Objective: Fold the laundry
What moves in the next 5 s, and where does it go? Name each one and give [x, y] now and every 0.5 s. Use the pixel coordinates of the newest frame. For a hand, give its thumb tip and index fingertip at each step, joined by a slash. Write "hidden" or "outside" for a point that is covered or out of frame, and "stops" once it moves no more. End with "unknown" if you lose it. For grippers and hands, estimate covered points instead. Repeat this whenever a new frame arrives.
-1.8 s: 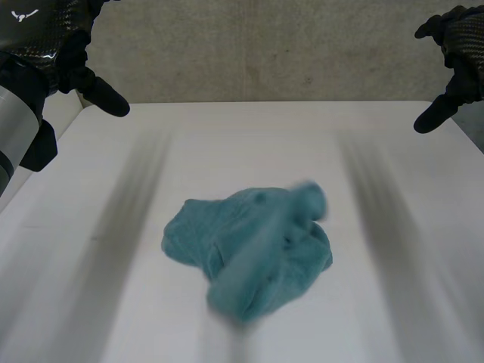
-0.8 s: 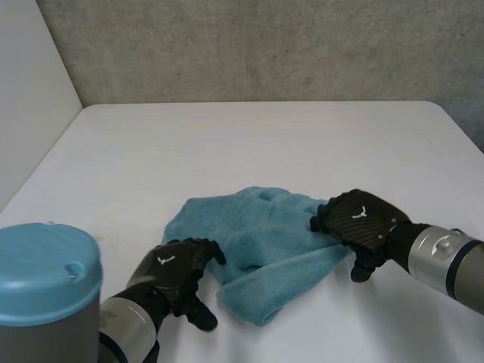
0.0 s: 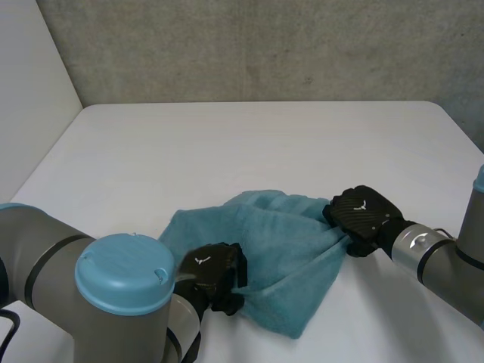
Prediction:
teal towel: [257, 253] [245, 230] [233, 207] [237, 195] [239, 187] [237, 162] [243, 108] [249, 78] [257, 145] [244, 185] [230, 182]
left robot hand: [240, 301]/[243, 284] [204, 266]/[208, 237] [168, 230]/[173, 190] [172, 256]/[176, 204] [198, 278]/[201, 226] [224, 276]/[225, 232] outside outside outside [90, 133]/[95, 107] [98, 116]/[102, 88]
right robot hand: [352, 250]/[330, 222] [341, 229]/[324, 202] [331, 207]/[318, 182] [318, 159]/[306, 129] [307, 120]/[296, 87] [302, 113]/[293, 78] outside outside outside [374, 251]/[367, 188] [321, 284]/[311, 220]

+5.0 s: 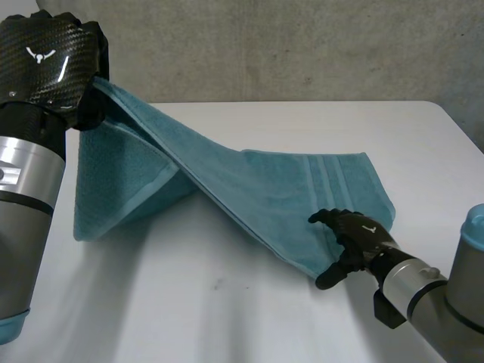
teal towel: [230, 182] [241, 198] [251, 214] [244, 34] [253, 170] [253, 178] [251, 184] [250, 188] stops
left robot hand: [98, 116]/[102, 88] [115, 150]/[119, 126] [132, 183]/[136, 165] outside [123, 179]/[131, 157] [119, 214]/[123, 175] [104, 217]/[112, 168] [98, 231]/[111, 185] [99, 237]/[112, 197] [99, 234]/[109, 198] [97, 230]/[108, 200]
right robot hand: [321, 284]/[311, 220] [358, 245]/[344, 199] [394, 206]/[377, 177] outside [377, 185]/[362, 160] [411, 209]/[396, 178] [414, 210]/[401, 182] [414, 213]/[401, 186] [412, 216]/[400, 189] stops

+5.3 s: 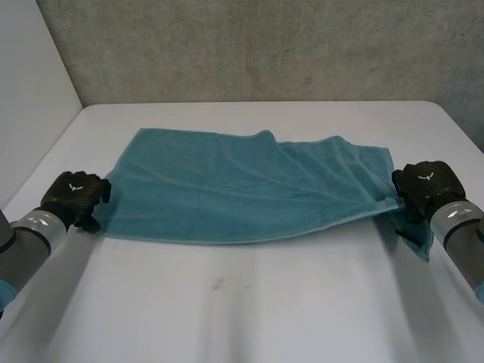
teal towel: [250, 189] [250, 189] [252, 187] [254, 188] [258, 196] [266, 196] [271, 212] [272, 216] [272, 216] [269, 218] [263, 217]
left robot hand: [96, 228]/[107, 200] [100, 230]/[109, 203] [97, 217]/[104, 195] [87, 204]/[93, 189] [66, 213]/[70, 200] [50, 203]/[58, 190] [95, 205]/[102, 189] [103, 219]/[120, 191] [101, 226]/[126, 191] [90, 232]/[113, 202] [72, 246]/[90, 219]
right robot hand: [411, 218]/[399, 192] [410, 220]/[398, 193] [412, 222]/[400, 196] [417, 228]/[406, 205] [433, 248]/[433, 227] [468, 208]/[465, 190] [435, 218]/[424, 195] [426, 225]/[412, 200] [424, 230]/[410, 204] [433, 246]/[413, 220] [440, 265]/[414, 239]

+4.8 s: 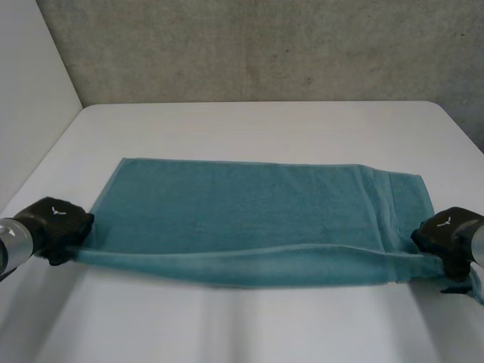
teal towel: [264, 222] [261, 209] [258, 195] [259, 189] [264, 191] [270, 195] [276, 199] [281, 198] [281, 198] [286, 199] [287, 200]
left robot hand: [69, 256]/[89, 227] [77, 230]/[91, 206] [85, 205]/[92, 185] [85, 197]/[90, 180] [87, 195]/[94, 176] [100, 181]/[108, 157] [113, 167]/[123, 138] [136, 165]/[154, 112] [132, 213]/[148, 147] [136, 223]/[152, 157] [138, 228]/[153, 161]
right robot hand: [448, 272]/[420, 247] [426, 252]/[405, 226] [404, 233]/[390, 206] [412, 225]/[404, 204] [432, 217]/[426, 200] [441, 196]/[431, 175] [450, 176]/[436, 150] [423, 183]/[417, 126] [439, 226]/[427, 188] [459, 223]/[451, 200] [425, 219]/[417, 202]

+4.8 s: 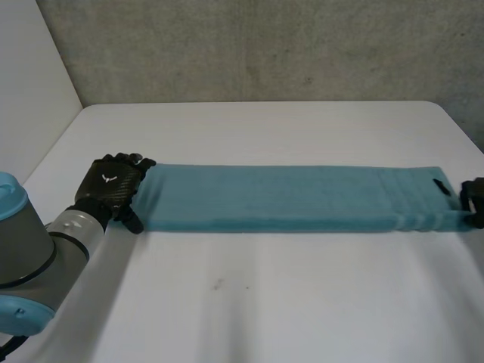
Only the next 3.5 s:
teal towel: [289, 199] [284, 203] [279, 206] [277, 208] [283, 208] [278, 210] [265, 213] [265, 214]
left robot hand: [138, 230]/[154, 163] [136, 225]/[151, 158] [135, 221]/[148, 153] [184, 209]/[205, 142] [205, 212]/[226, 149] [182, 204]/[197, 138] [174, 195]/[184, 124] [236, 241]/[240, 181]
right robot hand: [470, 221]/[465, 207] [357, 215]/[345, 195] [244, 210]/[226, 183] [290, 225]/[273, 179] [370, 227]/[360, 191] [319, 227]/[301, 194] [244, 235]/[214, 186] [291, 230]/[280, 180]

